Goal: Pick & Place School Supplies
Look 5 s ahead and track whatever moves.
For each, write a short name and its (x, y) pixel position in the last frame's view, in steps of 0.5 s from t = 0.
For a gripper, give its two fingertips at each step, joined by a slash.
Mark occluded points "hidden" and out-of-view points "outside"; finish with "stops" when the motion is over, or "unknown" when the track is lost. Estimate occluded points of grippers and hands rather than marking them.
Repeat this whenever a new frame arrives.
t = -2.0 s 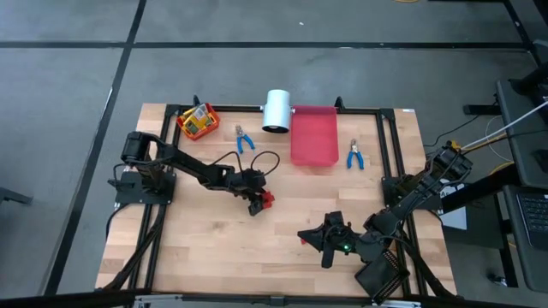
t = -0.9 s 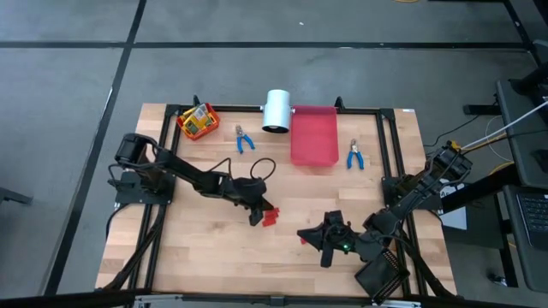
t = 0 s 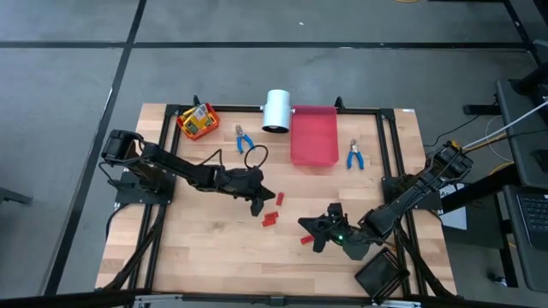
robot's left gripper: (275, 196)/(276, 196) (279, 197)/(282, 201) (284, 199)/(289, 204) (278, 196)/(284, 200) (278, 197)/(284, 202) (280, 197)/(286, 202) (281, 199)/(287, 203) (276, 198)/(282, 203) (272, 197)/(277, 201) (275, 197)/(275, 197) (275, 171)/(275, 172)
robot's right gripper: (299, 220)/(300, 219) (298, 220)/(300, 217) (301, 226)/(303, 223) (303, 227)/(305, 224) (303, 226)/(305, 223) (303, 227)/(305, 224) (303, 227)/(305, 224) (303, 227)/(305, 224) (303, 227)/(305, 224) (303, 228)/(305, 225) (311, 229)/(313, 226)

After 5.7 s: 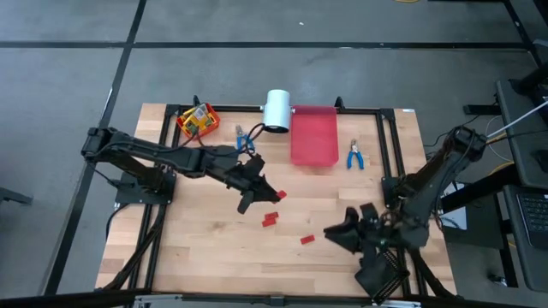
small red block: (279, 197) (285, 202) (286, 196) (287, 194) (287, 194) (296, 210) (318, 253) hidden hidden hidden (381, 274)
robot's left gripper: (280, 198)/(280, 199) (286, 204)/(286, 204) (289, 196)/(289, 197) (289, 195)/(289, 196) (289, 195)/(289, 196) (286, 204)/(283, 210) (248, 189)/(250, 198) (254, 166)/(256, 174) stops
robot's right gripper: (325, 237)/(323, 232) (310, 209)/(310, 203) (294, 199)/(294, 189) (288, 196)/(288, 186) (288, 194)/(288, 193) (287, 190)/(287, 189) (313, 249)/(313, 248) (374, 281)/(374, 280) (382, 277)/(383, 276) (383, 277)/(387, 268) (377, 277)/(383, 267)

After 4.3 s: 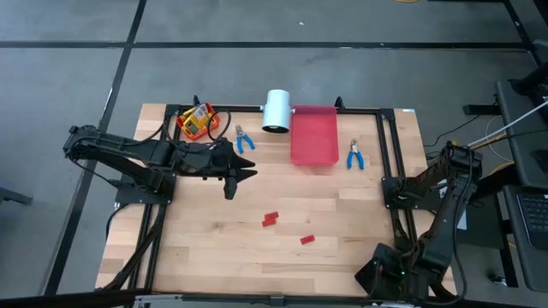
robot's left gripper: (255, 166)/(257, 172) (255, 166)/(257, 172) (254, 168)/(256, 175) (254, 186)/(255, 194) (250, 190)/(252, 198) (246, 194)/(248, 202) stops
robot's right gripper: (382, 275)/(384, 270) (379, 277)/(385, 268) (348, 262)/(351, 252) (314, 254)/(314, 245) (315, 256)/(311, 247) (309, 254)/(306, 244) (308, 249)/(306, 240) (311, 249)/(310, 240) (308, 252)/(307, 242) stops

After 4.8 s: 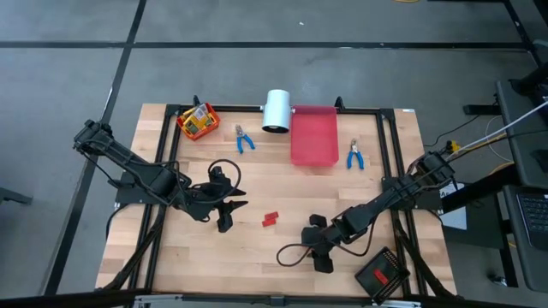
robot's right gripper: (307, 256)/(307, 246) (309, 254)/(308, 244) (308, 252)/(308, 243) (308, 245)/(308, 236) (308, 241)/(309, 237) (309, 239)/(309, 239) (312, 243)/(312, 243) (311, 249)/(311, 249) stops

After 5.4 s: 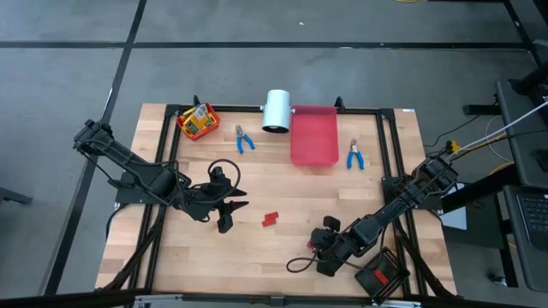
small red block: (313, 246) (314, 246) (315, 246) hidden hidden hidden (387, 270) stops
robot's right gripper: (314, 251)/(316, 243) (314, 248)/(316, 240) (315, 243)/(316, 241) (328, 260)/(328, 258) (381, 279)/(381, 278) (374, 276)/(381, 264) (289, 259)/(290, 249) (275, 233)/(274, 227) (274, 228)/(273, 220) (272, 225)/(271, 216) (275, 222)/(274, 214)

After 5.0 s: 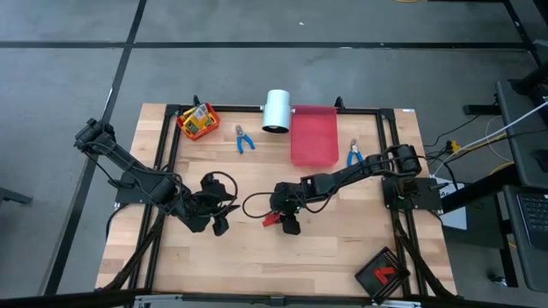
small red block: (272, 216) (271, 216) (270, 213) (268, 211) (271, 209) hidden (384, 275) (378, 279) (366, 284) stops
robot's left gripper: (237, 199)/(239, 206) (237, 198)/(239, 205) (237, 198)/(239, 205) (237, 198)/(240, 205) (237, 198)/(240, 205) (237, 198)/(239, 205) (241, 198)/(243, 205) (249, 207)/(251, 214) (271, 224)/(272, 232) (270, 223)/(271, 232) (269, 219)/(271, 228)
robot's right gripper: (275, 222)/(274, 214) (273, 222)/(272, 214) (271, 218)/(271, 212) (272, 215)/(271, 208) (271, 208)/(271, 207) (321, 235)/(321, 234) (388, 271)/(388, 271) (387, 277)/(390, 265) (366, 266)/(370, 257) (362, 265)/(366, 256) (361, 264)/(365, 256)

